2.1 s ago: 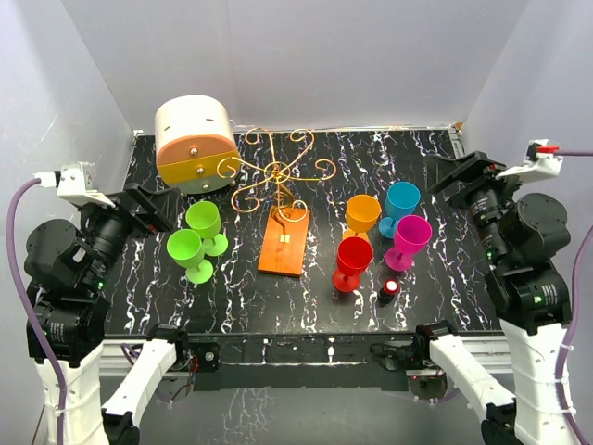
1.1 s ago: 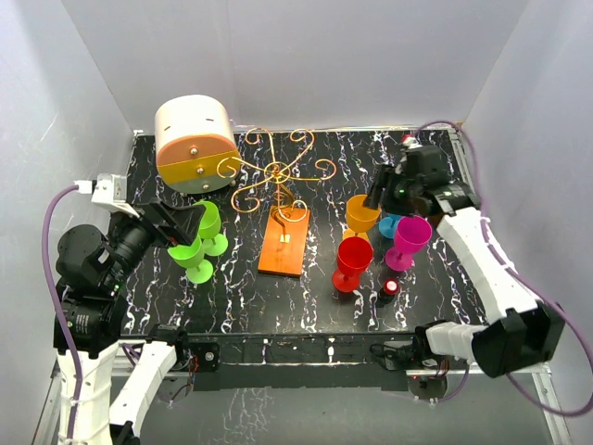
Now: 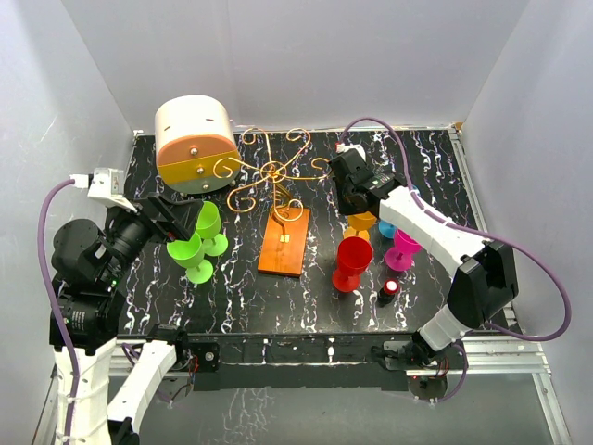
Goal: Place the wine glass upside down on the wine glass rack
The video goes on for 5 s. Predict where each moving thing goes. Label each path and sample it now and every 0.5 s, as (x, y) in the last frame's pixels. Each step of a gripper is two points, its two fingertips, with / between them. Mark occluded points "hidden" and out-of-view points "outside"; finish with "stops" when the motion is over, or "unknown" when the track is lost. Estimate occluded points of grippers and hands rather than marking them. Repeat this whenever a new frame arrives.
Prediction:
orange wine glass: (360, 215) (364, 203) (382, 175) (398, 155) (406, 139) (399, 127) (383, 126) (381, 123) (374, 124) (374, 128) (365, 131)
robot's left gripper: (167, 198)/(201, 199) (167, 196)/(201, 197) (194, 188)/(220, 197) (223, 174)/(232, 189) (235, 136)/(234, 138) (312, 141)/(314, 134) (334, 124)/(339, 107) (351, 113)/(351, 104) (351, 106)/(351, 99) (348, 97)/(348, 96) (343, 97)/(343, 97)
robot's right gripper: (346, 209)/(348, 209) (356, 201)/(358, 201) (376, 168)/(378, 169) (402, 153)/(404, 153) (423, 138)/(425, 139) (411, 130)/(412, 131) (400, 129)/(401, 130) (403, 132)/(403, 133) (392, 133)/(392, 134) (396, 140)/(396, 141) (380, 150)/(387, 157)

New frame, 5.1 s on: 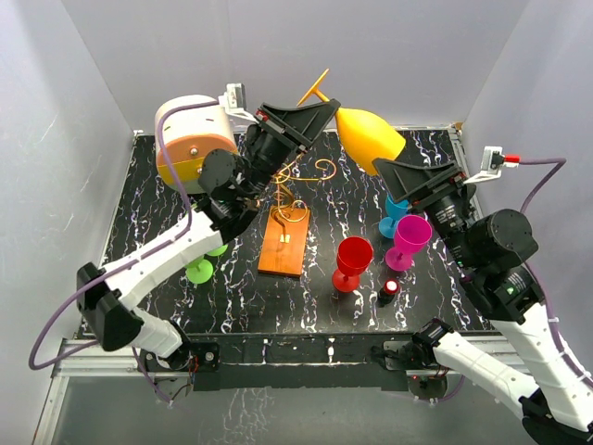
orange wine glass: (362, 133) (320, 180) (288, 219) (270, 237) (264, 239) (264, 236) (265, 233) (266, 230) (268, 230) stops
robot's left gripper: (336, 102)/(337, 101) (295, 142)/(297, 143) (284, 201)/(285, 204) (276, 218)/(278, 221) (267, 217)/(269, 220) (269, 217)/(271, 220) (273, 214)/(275, 217) (253, 220)/(274, 237) (246, 221)/(258, 217) (263, 210)/(266, 206) (261, 207)/(262, 205)
robot's right gripper: (377, 158)/(390, 163) (382, 172)/(409, 159) (321, 205)/(335, 185) (300, 201)/(305, 203) (282, 195)/(286, 206) (278, 200)/(280, 206) (275, 201)/(275, 203) (272, 200)/(273, 202) (272, 198)/(273, 200) (275, 203)/(276, 205) (276, 204)/(276, 206)

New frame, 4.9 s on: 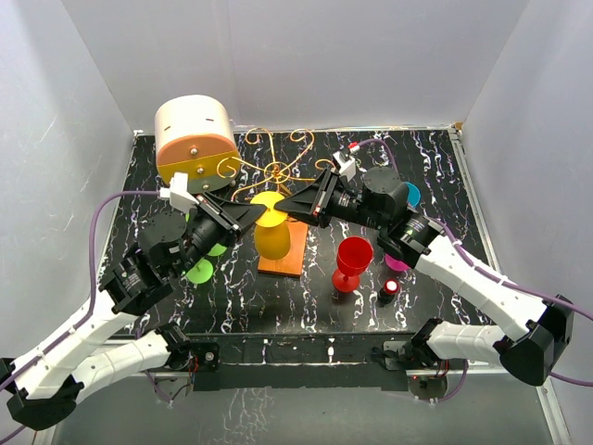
orange wine glass: (271, 230) (271, 229) (268, 222) (261, 209) (250, 206) (240, 215) (241, 221) (248, 224) (250, 226) (253, 227) (257, 228)
robot's left gripper: (262, 207)/(263, 205) (256, 204)/(256, 203) (260, 195)/(260, 195) (249, 182)/(249, 181) (237, 181)/(237, 181) (226, 190)/(226, 189) (234, 194)/(234, 194) (241, 197)/(242, 196) (240, 203)/(242, 199) (233, 214)/(243, 202) (224, 221)/(244, 207)
robot's right gripper: (276, 204)/(276, 206) (275, 204)/(277, 207) (276, 193)/(284, 206) (295, 185)/(304, 200) (307, 180)/(312, 191) (301, 177)/(307, 188) (303, 175)/(310, 186) (314, 172)/(323, 183) (319, 172)/(328, 183) (327, 172)/(335, 183) (333, 188)/(347, 200)

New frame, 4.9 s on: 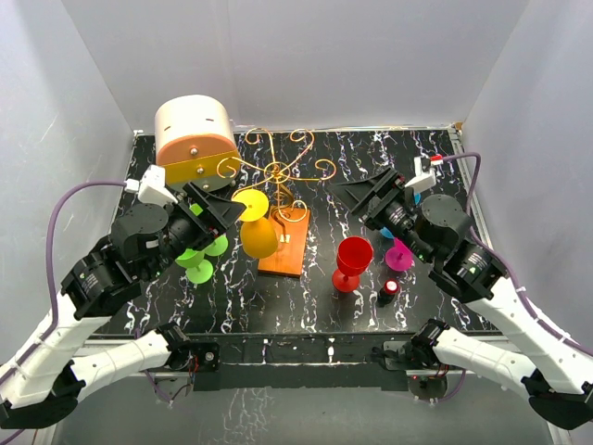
red wine glass: (352, 261) (352, 261) (352, 261) (354, 262) (356, 254) (393, 205) (430, 164) (426, 148) (418, 140) (407, 142) (397, 143)
robot's left gripper: (225, 219)/(243, 205) (213, 227)/(240, 227) (211, 223)/(239, 228) (211, 217)/(236, 227) (219, 212)/(244, 221) (280, 182)/(303, 190) (346, 167)/(360, 161) (375, 157)/(382, 140) (388, 135)/(391, 120) (386, 124)/(387, 118) (384, 114)/(384, 108)
robot's right gripper: (330, 185)/(343, 197) (358, 224)/(381, 234) (365, 248)/(383, 253) (370, 256)/(377, 257) (376, 250)/(378, 250) (413, 206)/(416, 207) (453, 176)/(455, 177) (451, 156)/(452, 158) (436, 157)/(436, 158) (427, 162)/(427, 163) (407, 169)/(407, 170)

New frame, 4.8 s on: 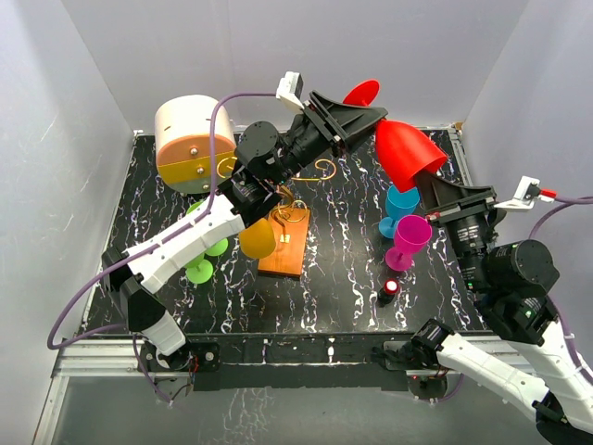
red wine glass: (399, 143) (394, 144) (389, 144) (350, 145) (336, 181) (330, 221) (326, 229) (327, 231) (334, 229) (346, 228) (342, 224)
robot's left gripper: (384, 118)/(385, 111) (383, 108)/(383, 107) (378, 108)/(378, 107) (332, 104)/(333, 104) (337, 146)/(338, 147) (345, 201)/(345, 204) (342, 218)/(342, 221) (343, 222)/(342, 225) (336, 206)/(339, 241) (306, 209)/(319, 223) (305, 216)/(315, 206)
robot's right gripper: (413, 167)/(413, 168) (403, 171)/(403, 171) (397, 170)/(403, 174) (409, 186)/(418, 187) (412, 160)/(425, 166) (360, 188)/(371, 182) (350, 194)/(358, 198) (342, 210)/(346, 213) (340, 219)/(341, 220) (348, 215)/(349, 216) (346, 215)/(347, 216)

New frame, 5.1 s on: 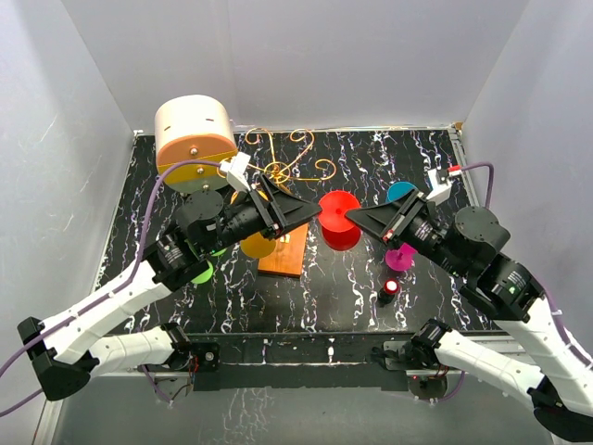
red wine glass: (341, 222) (328, 222) (319, 212) (320, 209) (308, 207) (294, 210) (291, 224) (303, 224) (309, 220) (301, 230) (299, 232)
robot's left gripper: (311, 216)/(320, 208) (317, 215)/(319, 213) (312, 203)/(312, 203) (307, 203)/(317, 197) (282, 197)/(300, 188) (251, 193)/(267, 185) (232, 195)/(250, 189) (225, 198)/(243, 192) (221, 200)/(241, 194) (216, 204)/(238, 198) (183, 212)/(209, 205)
robot's right gripper: (345, 211)/(346, 213) (332, 210)/(333, 211) (326, 202)/(327, 204) (323, 197)/(324, 198) (309, 193)/(310, 194) (297, 195)/(298, 197) (295, 209)/(296, 210) (306, 209)/(307, 211) (309, 204)/(310, 205) (309, 200)/(316, 207) (326, 205)/(341, 217)

